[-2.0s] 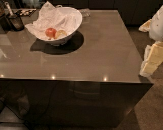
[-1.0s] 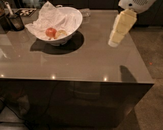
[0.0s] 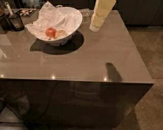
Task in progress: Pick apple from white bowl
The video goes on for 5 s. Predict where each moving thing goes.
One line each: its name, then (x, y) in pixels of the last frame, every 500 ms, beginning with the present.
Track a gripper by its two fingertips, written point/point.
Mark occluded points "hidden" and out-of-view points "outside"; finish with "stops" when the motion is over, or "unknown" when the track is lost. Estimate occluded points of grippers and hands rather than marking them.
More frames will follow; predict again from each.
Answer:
robot gripper: (94, 30)/(98, 14) (82, 22)/(85, 8) (74, 15)/(77, 3) (68, 11)/(71, 1) (63, 13)/(65, 3) (56, 16)/(58, 5) (54, 17)/(56, 6) (54, 18)/(56, 7) (54, 19)/(56, 8) (54, 21)/(56, 10) (54, 23)/(56, 12)

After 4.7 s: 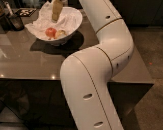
robot gripper: (54, 22)/(56, 11) (55, 23)/(56, 12) (55, 25)/(57, 14) (57, 27)/(58, 16) (57, 29)/(59, 18) (58, 30)/(59, 20) (57, 32)/(59, 21) (57, 33)/(59, 22) (58, 35)/(60, 25) (60, 37)/(61, 27) (60, 38)/(62, 28)

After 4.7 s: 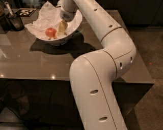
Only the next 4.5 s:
yellow apple: (61, 35) (61, 35) (61, 35) (61, 35) (61, 35) (61, 35) (61, 35) (61, 34) (60, 33) (60, 31)
robot gripper: (60, 38)/(62, 27) (60, 38)/(62, 28) (59, 38)/(61, 28) (59, 38)/(61, 29) (60, 39)/(61, 29) (60, 39)/(62, 30) (61, 40)/(62, 31) (60, 39)/(62, 32) (59, 38)/(61, 32) (58, 37)/(60, 31)

